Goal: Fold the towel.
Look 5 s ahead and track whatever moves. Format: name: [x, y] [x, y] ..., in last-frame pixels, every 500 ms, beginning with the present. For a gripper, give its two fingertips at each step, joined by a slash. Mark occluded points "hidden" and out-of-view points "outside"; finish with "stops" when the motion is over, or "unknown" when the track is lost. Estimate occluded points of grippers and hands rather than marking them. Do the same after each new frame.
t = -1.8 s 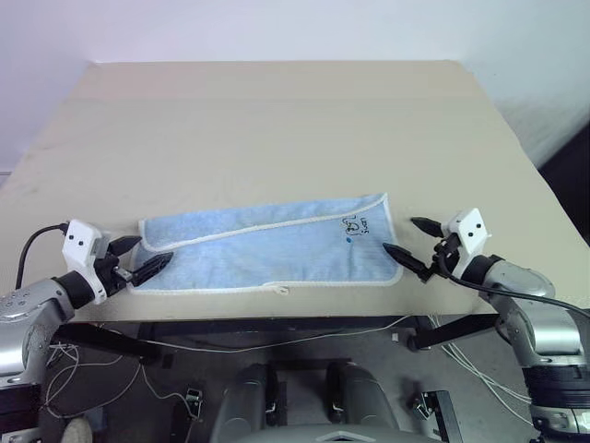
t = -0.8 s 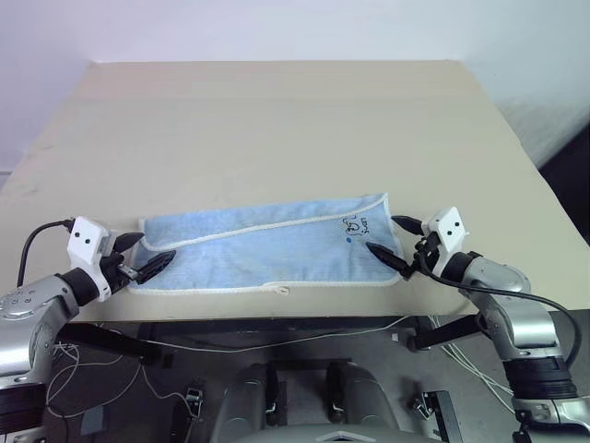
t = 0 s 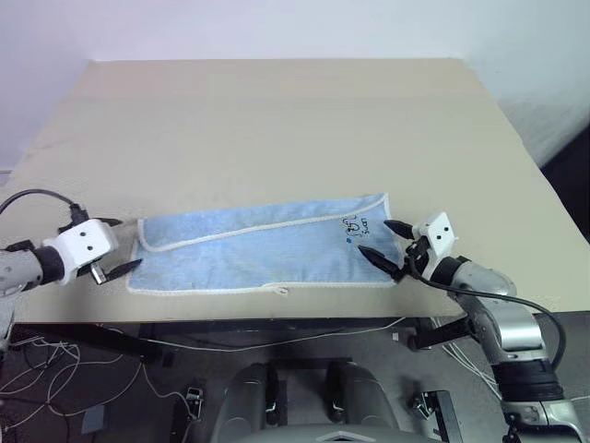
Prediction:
light blue towel: [268, 246] [268, 246] [268, 246] [268, 246] [268, 246] [269, 245] [281, 189] [279, 170] [277, 203] [280, 219] [278, 211]
left gripper: [123, 221]/[143, 259] [148, 206]/[156, 247] [149, 221]/[154, 242] [153, 231]/[156, 236] [165, 233]/[168, 236] [162, 216]/[165, 220] [156, 141]/[159, 145] [139, 151]/[143, 155] [135, 223]/[138, 228] [144, 230]/[148, 234] [157, 204]/[161, 208]
right gripper: [383, 221]/[358, 246] [383, 226]/[355, 247] [383, 216]/[355, 241] [382, 200]/[357, 230] [372, 172]/[364, 209] [373, 188]/[372, 202] [400, 130]/[401, 135] [416, 149]/[416, 154] [418, 216]/[417, 222] [403, 216]/[401, 221] [388, 190]/[386, 197]

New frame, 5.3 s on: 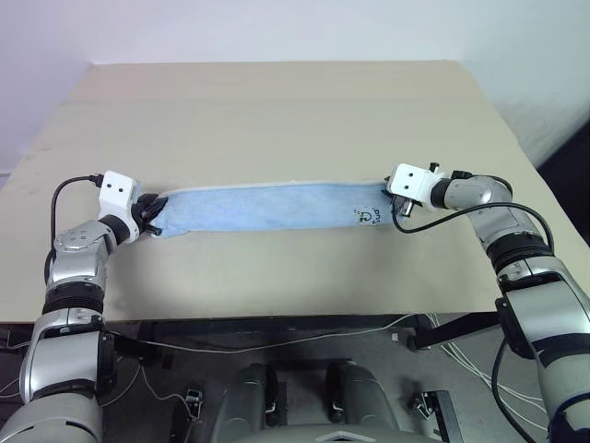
light blue towel: [277, 207] [279, 206] [279, 207] [272, 207] [270, 207] [279, 205] [309, 203] [299, 205] [288, 208] stops
left gripper: [165, 196]/[169, 198] [144, 197]/[169, 207] [128, 201]/[163, 219] [195, 215]/[219, 244] [210, 225]/[231, 254] [215, 230]/[236, 258] [219, 232]/[241, 259] [227, 236]/[249, 262] [235, 240]/[257, 266] [230, 242]/[251, 257] [224, 223]/[228, 223]
right gripper: [384, 180]/[382, 189] [384, 189]/[384, 205] [382, 205]/[387, 219] [381, 207]/[387, 218] [374, 194]/[383, 216] [383, 198]/[387, 204] [407, 185]/[408, 190] [357, 199]/[357, 203] [308, 214]/[305, 217] [321, 192]/[303, 211] [320, 187]/[314, 192]

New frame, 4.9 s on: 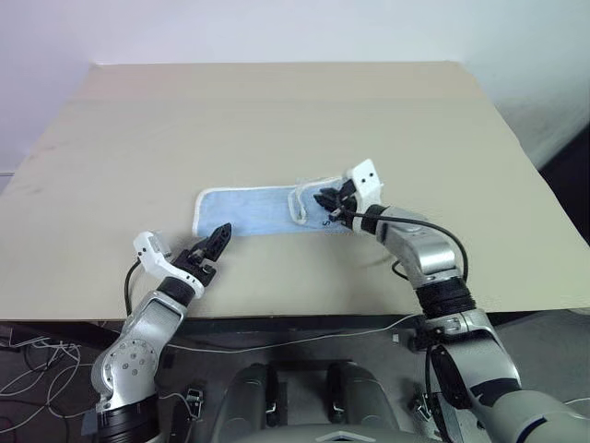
light blue towel: [288, 209] [288, 209] [289, 208] [285, 209] [285, 209] [288, 208] [281, 208] [257, 202] [271, 192] [279, 202] [279, 203]
left gripper: [226, 226]/[230, 223] [218, 210]/[218, 221] [213, 197]/[211, 219] [202, 218]/[202, 228] [200, 209]/[199, 232] [202, 204]/[200, 226] [187, 213]/[190, 218] [172, 185]/[174, 189] [255, 138]/[257, 141] [305, 196]/[315, 200] [287, 187]/[306, 191]
right gripper: [319, 190]/[313, 196] [324, 173]/[318, 179] [335, 153]/[328, 160] [336, 163]/[330, 170] [327, 172]/[321, 178] [329, 171]/[322, 177] [330, 172]/[324, 178] [331, 171]/[325, 176] [337, 166]/[331, 172] [347, 166]/[340, 171] [337, 171]/[331, 176]

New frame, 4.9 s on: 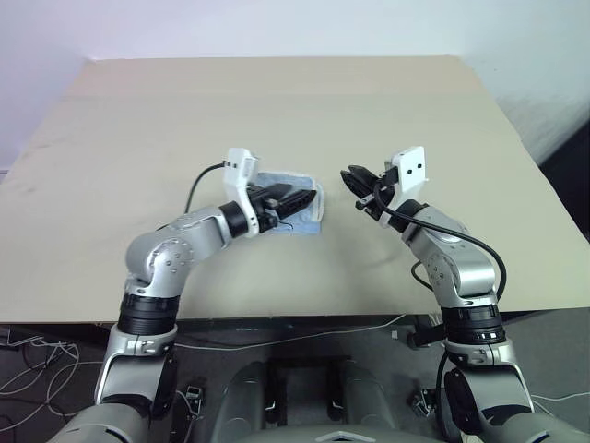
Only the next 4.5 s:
light blue towel: [279, 203] [280, 202] [278, 204] [279, 203] [272, 204] [269, 204] [282, 197] [417, 184] [451, 188] [446, 188]
left gripper: [293, 186]/[317, 191] [261, 190]/[264, 193] [242, 189]/[244, 192] [200, 211]/[204, 214] [197, 218]/[202, 221] [202, 221]/[207, 224] [211, 222]/[216, 226] [239, 218]/[244, 222] [250, 217]/[254, 221] [237, 210]/[241, 212]
right gripper: [348, 166]/[340, 172] [296, 190]/[293, 193] [307, 195]/[303, 198] [314, 195]/[314, 199] [292, 204]/[298, 210] [282, 210]/[287, 215] [298, 200]/[301, 203] [424, 190]/[427, 194] [455, 196]/[458, 202] [469, 178]/[466, 191]

